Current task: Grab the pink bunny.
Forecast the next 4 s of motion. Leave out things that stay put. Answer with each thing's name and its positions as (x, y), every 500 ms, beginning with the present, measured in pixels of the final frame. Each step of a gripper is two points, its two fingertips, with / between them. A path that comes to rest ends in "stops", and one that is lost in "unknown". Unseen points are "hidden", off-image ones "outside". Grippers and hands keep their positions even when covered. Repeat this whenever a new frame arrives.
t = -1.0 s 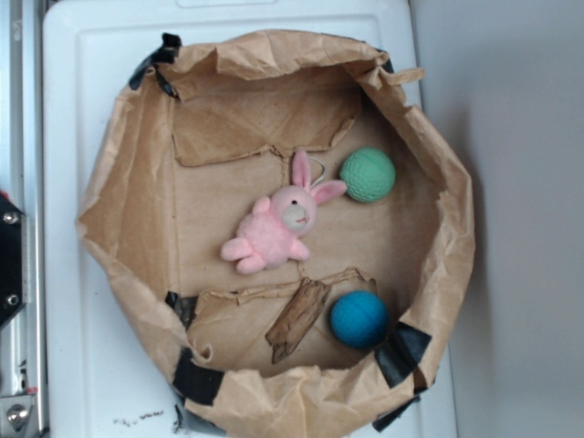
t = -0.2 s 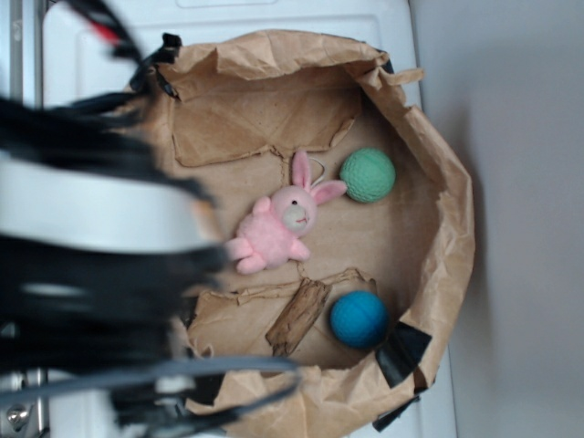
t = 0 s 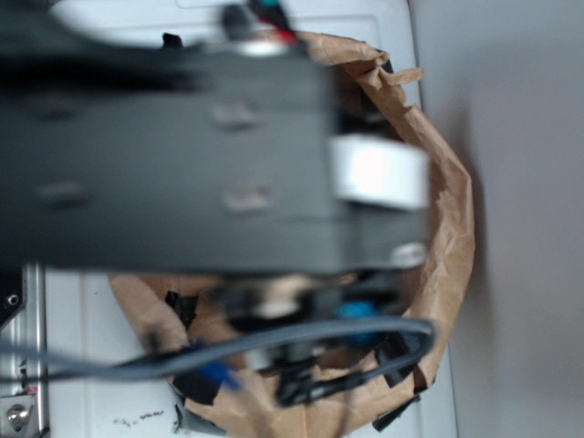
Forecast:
pink plush bunny: hidden (277, 223) (277, 223) (277, 223) (277, 223) (277, 223) (258, 218) (204, 219) (204, 193)
green ball: hidden hidden hidden (368, 174) (368, 174) (368, 174) (363, 173) (359, 168) (349, 168)
blue ball: (359, 319) (359, 319) (359, 319) (359, 319) (359, 319) (359, 319) (349, 322) (344, 327) (344, 326)
brown wood piece: hidden (297, 318) (297, 318) (297, 318) (297, 318) (297, 318) (301, 329) (302, 335) (302, 334)
black robot gripper: (260, 183)/(278, 306) (297, 178)/(320, 297) (299, 178)/(322, 297) (287, 159)/(313, 268) (276, 160)/(305, 255) (264, 175)/(293, 269) (244, 190)/(263, 254) (189, 200)/(203, 247) (189, 178)/(202, 226)

